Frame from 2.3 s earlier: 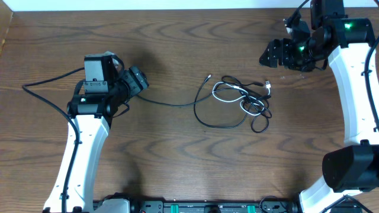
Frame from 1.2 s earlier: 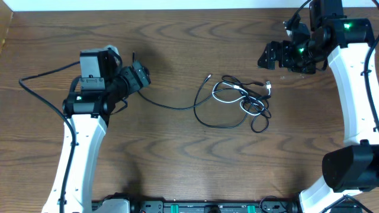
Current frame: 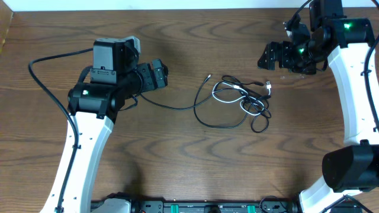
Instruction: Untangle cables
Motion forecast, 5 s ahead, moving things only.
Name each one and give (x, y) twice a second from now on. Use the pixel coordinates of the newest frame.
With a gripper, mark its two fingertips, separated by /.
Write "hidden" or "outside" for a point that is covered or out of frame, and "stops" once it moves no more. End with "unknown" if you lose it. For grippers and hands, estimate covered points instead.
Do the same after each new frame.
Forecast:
robot's left gripper: (139, 75)/(168, 70) (139, 76)/(168, 70) (139, 79)/(168, 72) (140, 80)/(168, 72) (150, 84)/(176, 75) (172, 84)/(198, 77) (188, 76)/(214, 71) (202, 70)/(227, 67) (210, 61)/(236, 58) (210, 81)/(236, 78) (206, 88)/(233, 84)
robot's right gripper: (259, 64)/(286, 68) (259, 65)/(286, 69) (259, 66)/(287, 70) (259, 66)/(287, 70) (259, 66)/(287, 70) (259, 61)/(286, 65) (278, 55)/(305, 63) (296, 59)/(323, 71) (296, 59)/(323, 71) (291, 62)/(318, 73) (290, 64)/(317, 75)

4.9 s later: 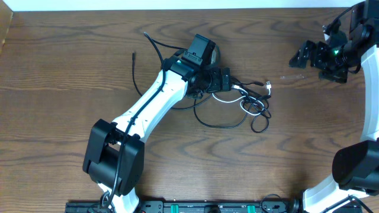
white cable: (243, 98) (243, 98) (243, 98) (243, 98) (243, 98) (243, 99) (243, 99) (238, 92) (228, 81) (217, 76) (200, 92)
long black cable: (193, 98) (193, 98) (193, 98) (193, 98) (193, 98) (193, 98) (194, 98) (194, 94) (194, 86) (194, 80) (191, 80)
short black USB cable: (239, 109) (239, 109) (239, 109) (239, 109) (239, 109) (239, 109) (239, 109) (234, 103) (225, 93) (217, 88) (208, 102)
robot's left gripper: (206, 88)/(233, 84) (206, 87)/(233, 84) (207, 86)/(234, 83) (208, 81)/(234, 80) (205, 71)/(231, 74) (206, 70)/(231, 75) (215, 80)/(235, 87) (221, 83)/(234, 90) (224, 84)/(225, 84) (220, 46)/(221, 46) (217, 41)/(218, 42)
robot's right gripper: (290, 63)/(317, 75) (290, 64)/(317, 75) (290, 64)/(317, 76) (290, 65)/(317, 76) (290, 66)/(317, 76) (291, 62)/(318, 72) (291, 62)/(319, 72) (291, 62)/(319, 71) (288, 60)/(315, 69) (242, 57)/(267, 57) (215, 64)/(236, 62)

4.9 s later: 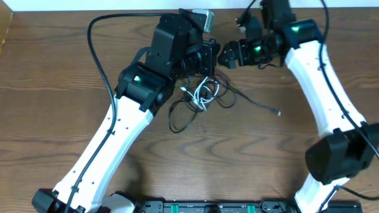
white cable: (202, 93) (193, 87) (192, 82) (220, 73) (248, 59) (266, 60) (250, 60) (262, 69) (244, 101) (244, 106) (242, 107)
long black cable: (192, 83) (183, 69) (179, 62) (181, 57) (168, 54) (168, 55) (151, 51) (139, 58) (162, 86) (166, 87) (167, 87)
short black USB cable: (211, 102) (195, 98) (192, 94) (225, 76) (263, 58) (277, 54) (265, 55) (280, 62) (248, 86) (243, 88) (240, 90)
robot's left gripper: (219, 45)/(220, 45) (193, 15)/(194, 15) (188, 7)/(190, 7) (138, 36)/(139, 36) (92, 53)/(93, 53) (76, 57)/(77, 56) (48, 52)/(49, 51) (44, 57)/(45, 57) (97, 53)/(100, 52) (122, 62)/(136, 59) (137, 64)/(152, 63)
robot's right gripper: (218, 61)/(240, 59) (209, 72)/(226, 72) (199, 74)/(202, 74) (243, 61)/(243, 61) (297, 50)/(297, 50) (312, 48)/(312, 48) (307, 51)/(307, 51) (326, 54)/(326, 54) (256, 61)/(257, 61) (242, 62)/(267, 63) (235, 103)/(247, 103)

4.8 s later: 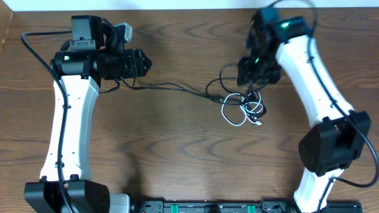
white cable: (243, 108) (241, 106) (239, 94) (241, 56) (247, 44) (252, 46) (253, 44) (249, 33) (249, 50) (254, 75) (259, 78)
long black cable: (169, 88) (165, 86) (164, 79) (172, 63) (176, 65) (182, 66) (184, 64) (185, 57) (185, 60) (185, 66) (185, 67)
short black USB cable: (240, 90) (239, 91) (237, 86) (233, 71) (236, 71) (240, 74) (240, 71) (231, 54) (232, 61) (239, 78) (242, 82)
robot's left gripper: (136, 64)/(151, 63) (138, 64)/(152, 63) (151, 52)/(167, 53) (163, 48)/(183, 51) (201, 51)/(222, 61) (231, 50)/(249, 62) (225, 35)/(246, 42) (222, 15)/(240, 15) (211, 7)/(229, 4) (170, 6)/(191, 1) (205, 48)/(226, 54)
robot's right gripper: (239, 85)/(255, 86) (240, 115)/(242, 115) (234, 82)/(234, 82) (243, 30)/(243, 30) (254, 18)/(254, 18) (259, 20)/(259, 20) (258, 22)/(258, 22) (259, 28)/(259, 28) (264, 42)/(264, 42) (265, 56)/(265, 56) (264, 56)/(264, 56)

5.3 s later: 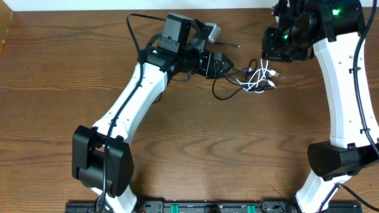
white cable: (259, 78) (259, 78) (261, 75) (255, 75) (256, 69) (257, 63) (257, 61) (255, 59) (251, 56) (249, 68) (248, 84)
short black USB cable: (242, 82) (242, 82) (245, 78) (240, 79) (241, 77) (242, 74) (243, 72) (244, 70) (243, 68) (241, 71) (240, 76)
robot's left gripper: (216, 59)/(234, 66) (222, 81)/(239, 93) (225, 59)/(249, 66) (227, 42)/(253, 38) (226, 43)/(246, 44) (225, 60)/(244, 66) (217, 70)/(243, 79) (216, 59)/(243, 66) (212, 40)/(240, 39) (169, 26)/(198, 16) (171, 49)/(201, 45)
robot's right gripper: (265, 56)/(265, 56) (264, 56)/(264, 56) (265, 57)/(265, 57) (257, 53)/(257, 53) (261, 41)/(261, 41) (261, 40)/(261, 40) (267, 38)/(267, 38) (263, 38)/(263, 38) (262, 45)/(262, 45) (270, 52)/(270, 52) (252, 61)/(259, 62)

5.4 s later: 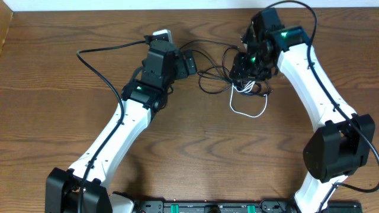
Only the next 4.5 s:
white cable: (248, 96) (248, 97) (248, 97) (251, 87) (261, 60) (261, 72) (261, 83) (261, 92) stops
long black cable: (191, 70) (191, 70) (191, 70) (192, 71) (194, 73) (196, 78) (197, 83) (199, 87) stops
short black USB cable: (238, 79) (238, 79) (238, 79) (242, 79) (252, 79) (250, 84) (247, 89) (245, 93) stops
robot's left gripper: (163, 59)/(192, 53) (163, 66)/(191, 61) (163, 68)/(191, 63) (163, 68)/(192, 63) (164, 68)/(192, 63) (161, 62)/(190, 58) (154, 62)/(183, 57) stops
robot's right gripper: (232, 77)/(243, 79) (240, 87)/(248, 89) (244, 83)/(248, 84) (245, 73)/(245, 73) (263, 23)/(263, 23) (240, 58)/(240, 58) (225, 86)/(229, 86) (246, 81)/(269, 81) (241, 108)/(262, 102) (244, 116)/(261, 114)

